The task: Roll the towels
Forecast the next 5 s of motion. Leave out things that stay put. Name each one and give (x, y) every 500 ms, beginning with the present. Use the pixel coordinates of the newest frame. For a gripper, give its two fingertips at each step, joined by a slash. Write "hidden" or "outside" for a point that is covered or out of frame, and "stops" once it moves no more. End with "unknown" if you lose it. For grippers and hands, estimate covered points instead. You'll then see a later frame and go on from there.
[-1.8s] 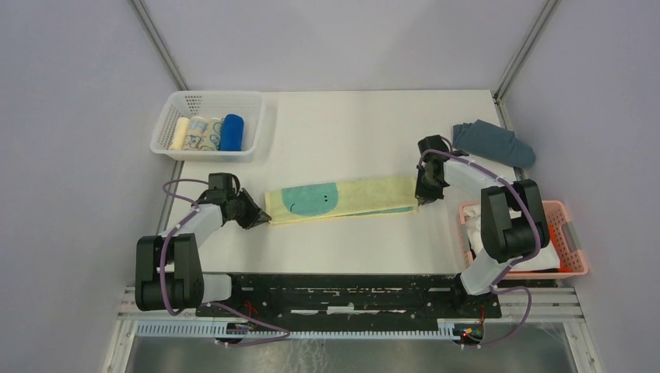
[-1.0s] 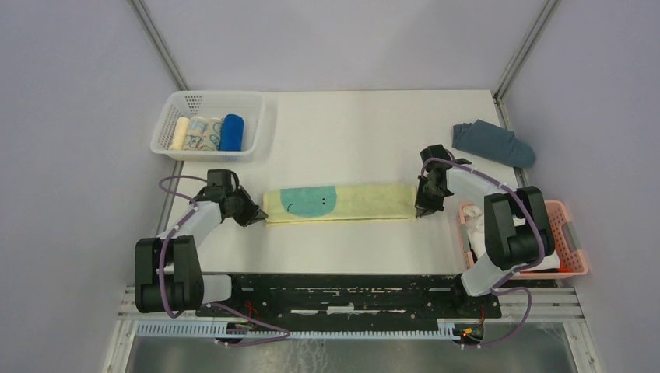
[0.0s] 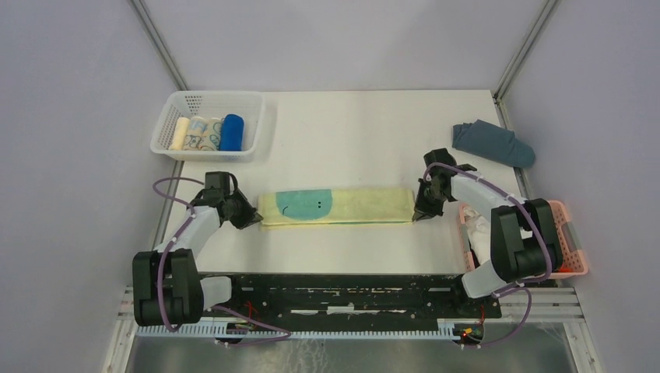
robot's left gripper: (260, 218)/(260, 218) (259, 224)/(259, 224) (256, 218)/(256, 218) (253, 217)/(253, 217) (244, 222)/(247, 220) (252, 203)/(259, 199) (253, 208)/(256, 205) stops
robot's right gripper: (415, 218)/(415, 218) (409, 221)/(413, 223) (407, 221)/(415, 224) (407, 217)/(415, 220) (397, 198)/(404, 200) (390, 188)/(395, 190) (393, 191)/(395, 192) (395, 196)/(402, 199) (400, 214)/(411, 219) (393, 212)/(403, 217) (391, 213)/(401, 218)

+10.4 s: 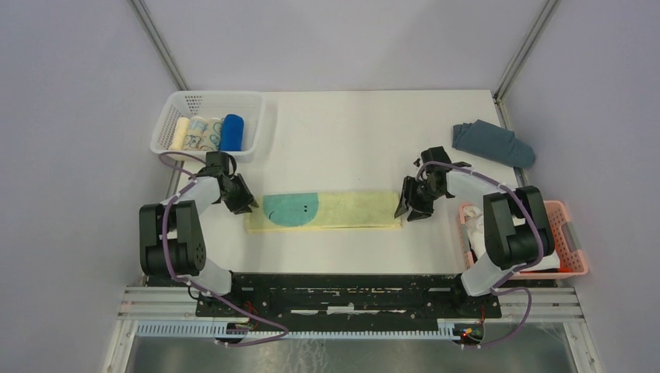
yellow towel with teal face: (324, 211) (325, 211) (326, 211) (330, 211) (332, 210) (335, 211) (337, 211) (369, 202) (359, 204) (351, 207) (345, 211)
robot's left gripper: (250, 209)/(256, 205) (250, 209)/(259, 204) (260, 233)/(265, 229) (263, 228)/(274, 220) (245, 206)/(261, 198) (233, 201)/(258, 191) (234, 200)/(259, 190) (263, 210)/(284, 200) (288, 216)/(300, 208) (297, 217)/(304, 212) (301, 220)/(306, 217)
robot's right gripper: (396, 215)/(407, 218) (396, 200)/(402, 201) (392, 212)/(396, 213) (397, 205)/(405, 206) (402, 199)/(412, 200) (402, 208)/(409, 208) (410, 208)/(410, 208) (445, 175)/(445, 175) (388, 187)/(388, 187) (346, 197)/(346, 197) (331, 211)/(331, 211)

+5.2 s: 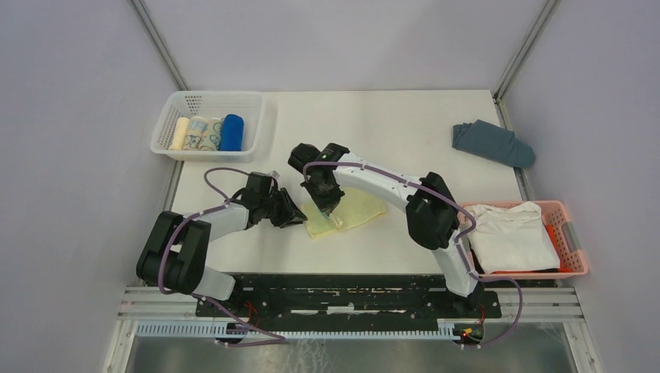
yellow towel with teal face: (343, 212) (343, 213) (343, 213) (342, 213) (342, 213) (342, 213) (343, 212) (342, 212) (339, 214) (336, 212) (333, 203)
robot's left gripper: (303, 220)/(306, 218) (305, 221)/(307, 219) (305, 221)/(307, 220) (305, 221)/(307, 220) (305, 221)/(308, 220) (292, 220)/(300, 215) (323, 193)/(330, 190) (310, 220)/(313, 218) (308, 221)/(312, 219) (305, 210)/(312, 207) (313, 172)/(327, 169)
robot's right gripper: (328, 212)/(328, 212) (325, 207)/(325, 207) (321, 213)/(321, 213) (319, 214)/(319, 214) (314, 217)/(317, 216) (331, 210)/(338, 206) (364, 202)/(371, 202) (368, 207)/(373, 209) (357, 182)/(360, 183) (364, 198)/(367, 200) (364, 214)/(369, 215)

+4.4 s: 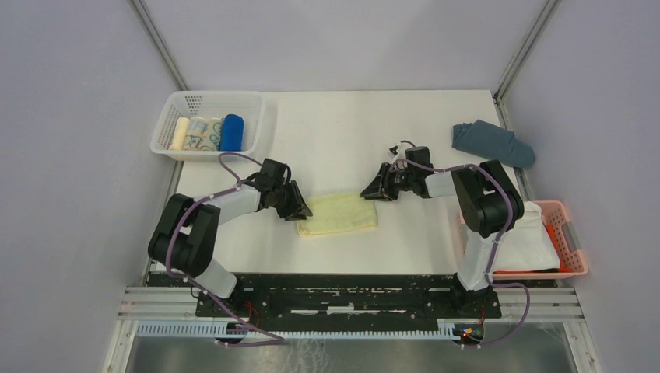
yellow towel with teal face: (336, 213) (334, 204) (333, 199) (335, 197) (337, 194) stops
robot's left gripper: (305, 216)/(310, 213) (314, 174)/(327, 172) (297, 181)/(313, 177) (310, 189)/(319, 186) (309, 172)/(322, 170) (324, 215)/(331, 215) (314, 212)/(324, 211) (278, 196)/(301, 187) (264, 217)/(284, 201) (274, 226)/(292, 209) (294, 226)/(308, 210)
robot's right gripper: (363, 195)/(366, 197) (362, 220)/(367, 221) (360, 203)/(367, 202) (357, 219)/(359, 219) (353, 206)/(357, 206) (345, 211)/(349, 212) (345, 218)/(353, 217) (342, 224)/(351, 215) (342, 231)/(347, 221) (344, 227)/(344, 226) (333, 226)/(333, 226)

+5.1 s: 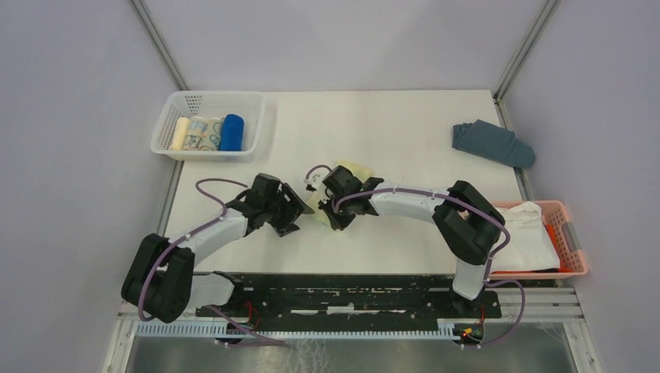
yellow towel with teal face: (340, 194) (339, 195) (337, 197) (337, 197) (338, 197) (337, 197) (332, 203) (327, 208) stops
robot's left gripper: (299, 226)/(313, 211) (312, 223)/(320, 215) (307, 215)/(308, 214) (309, 215)/(310, 214) (310, 216)/(310, 215) (309, 216)/(310, 215) (305, 215)/(307, 213) (288, 213)/(297, 202) (288, 232)/(298, 222) (301, 226)/(310, 218) (306, 222)/(313, 215)

